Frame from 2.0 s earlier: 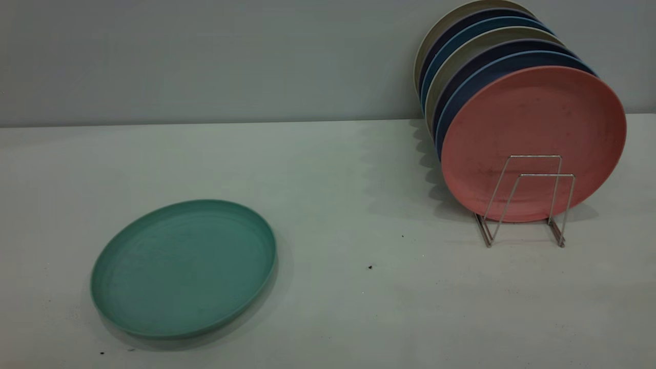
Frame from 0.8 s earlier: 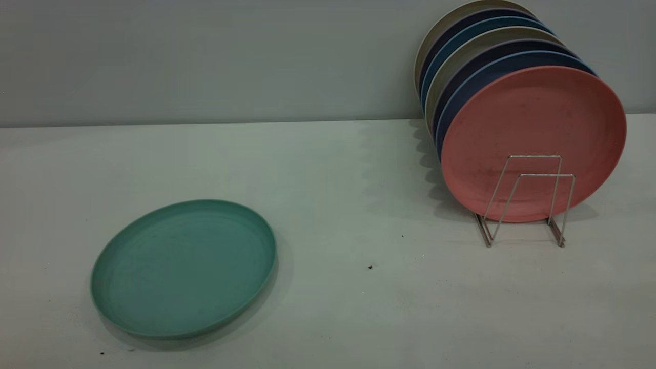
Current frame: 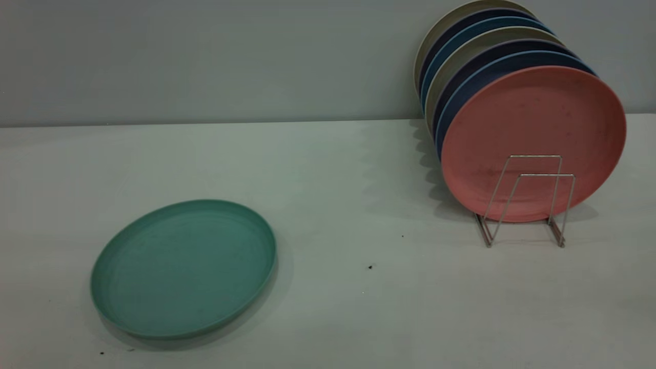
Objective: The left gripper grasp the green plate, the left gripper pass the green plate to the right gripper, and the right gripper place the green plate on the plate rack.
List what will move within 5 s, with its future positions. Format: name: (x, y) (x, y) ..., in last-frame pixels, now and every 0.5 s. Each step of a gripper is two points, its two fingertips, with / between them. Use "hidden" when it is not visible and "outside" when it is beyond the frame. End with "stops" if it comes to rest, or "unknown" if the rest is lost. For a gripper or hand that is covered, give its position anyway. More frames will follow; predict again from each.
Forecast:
green plate: (183, 269) (183, 269) (183, 269) (183, 269) (183, 269) (188, 266) (200, 257) (222, 241) (254, 222) (274, 226) (286, 223)
robot's left gripper: outside outside outside/(32, 158) (47, 246)/(92, 238) (83, 268)/(124, 262) (102, 276)/(127, 270) (119, 276)/(123, 275) (151, 220)/(152, 219) (175, 209)/(176, 208) (205, 213)/(206, 213) (213, 212)/(219, 209)
robot's right gripper: outside outside (501, 89)/(536, 93) (359, 181)/(395, 180) (358, 189)/(393, 187) (358, 186)/(394, 184) (357, 184)/(393, 183) (378, 161)/(408, 177) (344, 179)/(370, 198) (341, 181)/(366, 200) (358, 196)/(362, 199)

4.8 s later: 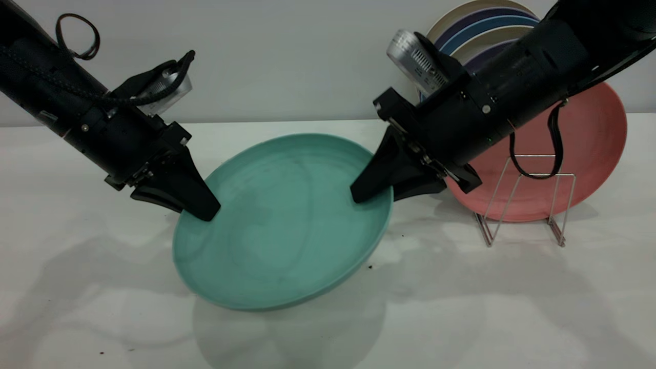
green plate: (283, 221) (291, 226) (305, 205) (329, 145) (369, 104) (434, 91) (500, 78) (543, 74) (544, 86) (545, 98) (540, 125)
robot's left gripper: (211, 213)/(213, 212) (211, 215)/(237, 198) (221, 212)/(245, 189) (172, 179)/(193, 161) (152, 171)/(173, 153) stops
robot's right gripper: (357, 193)/(362, 197) (362, 199)/(364, 200) (381, 208)/(383, 208) (400, 175)/(401, 175) outside (507, 22)/(508, 17) outside outside (583, 30)/(585, 25) (580, 29)/(583, 20) (573, 40)/(584, 12)

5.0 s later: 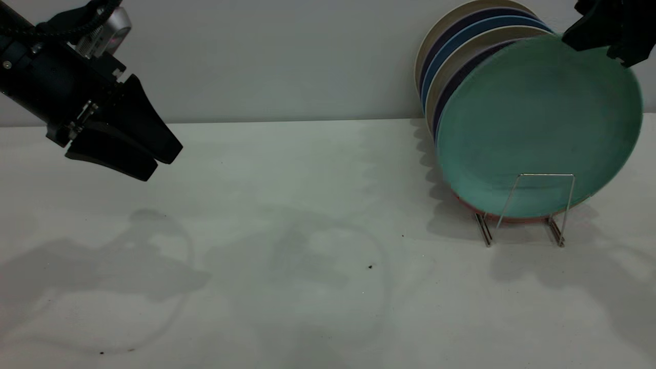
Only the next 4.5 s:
green plate: (539, 127) (545, 161) stops
robot's left gripper: (152, 170)/(174, 152) (148, 163)/(169, 144) outside outside outside outside outside outside outside outside
robot's right gripper: (572, 41)/(582, 14) (555, 44)/(562, 19) outside outside outside outside outside outside outside outside

